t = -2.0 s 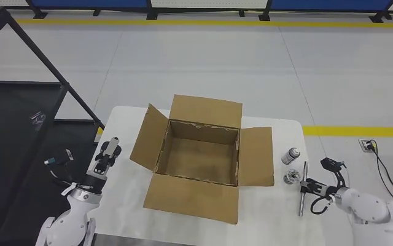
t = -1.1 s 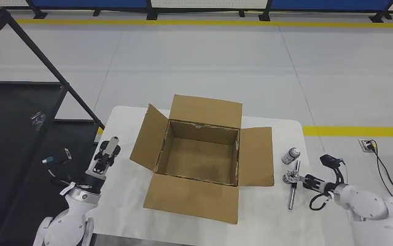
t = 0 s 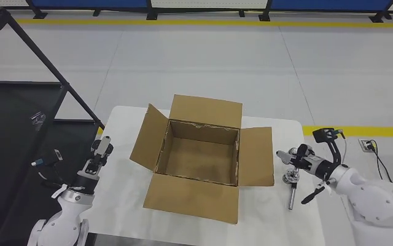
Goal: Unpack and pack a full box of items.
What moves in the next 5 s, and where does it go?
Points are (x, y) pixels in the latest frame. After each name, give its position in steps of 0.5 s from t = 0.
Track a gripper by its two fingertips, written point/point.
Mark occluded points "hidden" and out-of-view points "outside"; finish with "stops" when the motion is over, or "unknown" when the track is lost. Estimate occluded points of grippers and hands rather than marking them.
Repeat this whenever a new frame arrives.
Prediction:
small round spool: (291, 177) (291, 177) (291, 177) (291, 177) (291, 177) (291, 177) (291, 177) (290, 177) (281, 175) stops
robot's left gripper: (104, 143)/(107, 138) (103, 144)/(106, 140) (99, 147)/(101, 142) (98, 147)/(99, 143) (99, 148)/(100, 143) (108, 145)/(111, 140) (108, 148)/(112, 143) (107, 149)/(111, 144) (107, 148)/(110, 143) stops
robot's right gripper: (276, 153)/(300, 149) (253, 150)/(276, 149) (242, 145)/(268, 143) (236, 143)/(262, 139) (259, 141)/(288, 137) (282, 178)/(313, 173) (283, 179)/(312, 177) (274, 179)/(300, 177) (268, 175)/(293, 172) (286, 177)/(317, 178) (288, 180)/(316, 182)

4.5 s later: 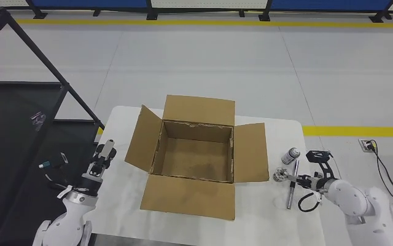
silver metal tube: (293, 184) (293, 184) (293, 184) (294, 184) (296, 183) (292, 158) (255, 125) (200, 132) (195, 147) (195, 154) (195, 161)
robot's left gripper: (108, 147)/(111, 141) (110, 147)/(113, 142) (107, 148)/(110, 143) (105, 149)/(107, 144) (103, 149)/(106, 144) (105, 148)/(108, 143) (92, 149)/(91, 143) (80, 151)/(77, 145) stops
robot's right gripper: (286, 177)/(317, 178) (288, 180)/(316, 182) (287, 181)/(305, 182) (287, 181)/(299, 182) (294, 179)/(295, 179) (306, 153)/(307, 153) (247, 124)/(248, 124) (195, 132)/(195, 131) (191, 147)/(192, 146) (196, 158)/(196, 158) (194, 159)/(202, 152)

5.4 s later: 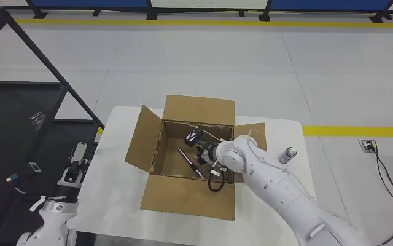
small round spool: (281, 175) hidden (281, 175) (281, 174) (284, 173) (300, 150) (236, 138) (210, 148) (206, 154) stops
robot's left gripper: (84, 150)/(82, 144) (91, 148)/(91, 143) (98, 147)/(99, 142) (105, 146)/(108, 141) (102, 148)/(106, 143) (105, 147)/(108, 142) (95, 148)/(96, 143) (89, 149)/(89, 142) (87, 151)/(86, 145) (88, 150)/(87, 145) (92, 148)/(92, 143)
robot's right gripper: (192, 159)/(200, 150) (212, 158)/(222, 147) (276, 164)/(312, 153) (273, 175)/(304, 172) (274, 173)/(288, 172) (293, 149)/(306, 148) (229, 138)/(241, 132) (201, 151)/(211, 145) (199, 156)/(210, 150) (195, 150)/(222, 134) (282, 137)/(322, 136)

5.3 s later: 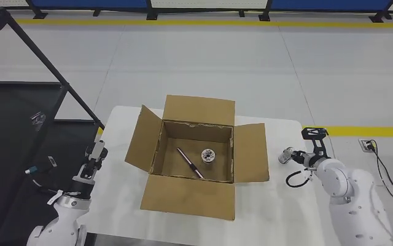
small spray can: (287, 156) (288, 141) (259, 133) (206, 139) (194, 146) stops
robot's left gripper: (98, 147)/(101, 142) (97, 148)/(100, 143) (96, 148)/(99, 143) (85, 152)/(84, 147) (84, 154)/(83, 149) (87, 152)/(86, 148) (121, 152)/(128, 153) (147, 153)/(159, 157) (163, 156)/(178, 159) (164, 155)/(180, 154) (165, 156)/(182, 151)
robot's right gripper: (282, 151)/(316, 152) (282, 149)/(297, 150) (271, 114)/(281, 111) (190, 142)/(197, 136) (185, 147)/(196, 139) (175, 147)/(202, 129) (193, 138)/(226, 121) (270, 131)/(291, 131) (259, 148)/(264, 148) (239, 150)/(239, 145) (211, 159)/(220, 149)

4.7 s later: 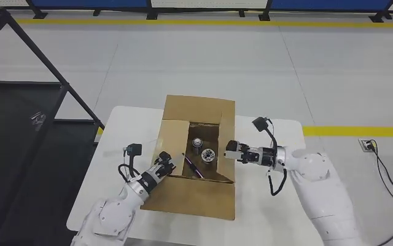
robot's left gripper: (167, 156)/(183, 154) (165, 156)/(182, 151) (152, 145)/(164, 141) (125, 183)/(129, 181) (145, 209)/(140, 207) (147, 199)/(132, 196) (148, 187)/(133, 182) (150, 171)/(140, 163) (156, 161)/(155, 151) (162, 157)/(167, 148) (164, 153)/(175, 145)
robot's right gripper: (226, 155)/(228, 147) (205, 161)/(218, 149) (207, 157)/(220, 144) (212, 151)/(225, 140) (236, 112)/(251, 117) (227, 109)/(239, 117) (231, 103)/(235, 112) (239, 100)/(236, 106) (233, 110)/(230, 110) (224, 124)/(224, 125) (213, 124)/(217, 135)

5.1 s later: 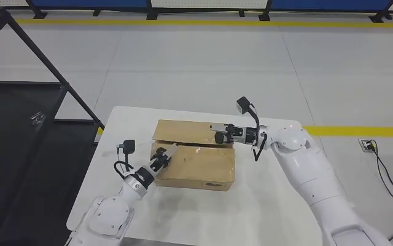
clear tape strip: (131, 148) (131, 148) (131, 148) (131, 148) (130, 148) (130, 148) (119, 137) (107, 127) (102, 128) (100, 133) (109, 127)
robot's left gripper: (165, 152)/(176, 145) (153, 143)/(164, 135) (104, 142)/(106, 129) (114, 160)/(117, 141) (129, 162)/(127, 141) (136, 154)/(132, 132) (127, 138)/(115, 119) (116, 126)/(104, 111) (111, 129)/(102, 116) (103, 131)/(99, 122) (116, 125)/(113, 118)
robot's right gripper: (211, 126)/(216, 136) (211, 136)/(217, 144) (214, 138)/(218, 146) (214, 138)/(218, 146) (214, 138)/(218, 146) (214, 138)/(218, 146) (214, 138)/(218, 146) (214, 138)/(218, 146) (214, 138)/(218, 146) (214, 138)/(218, 146) (221, 133)/(221, 141)

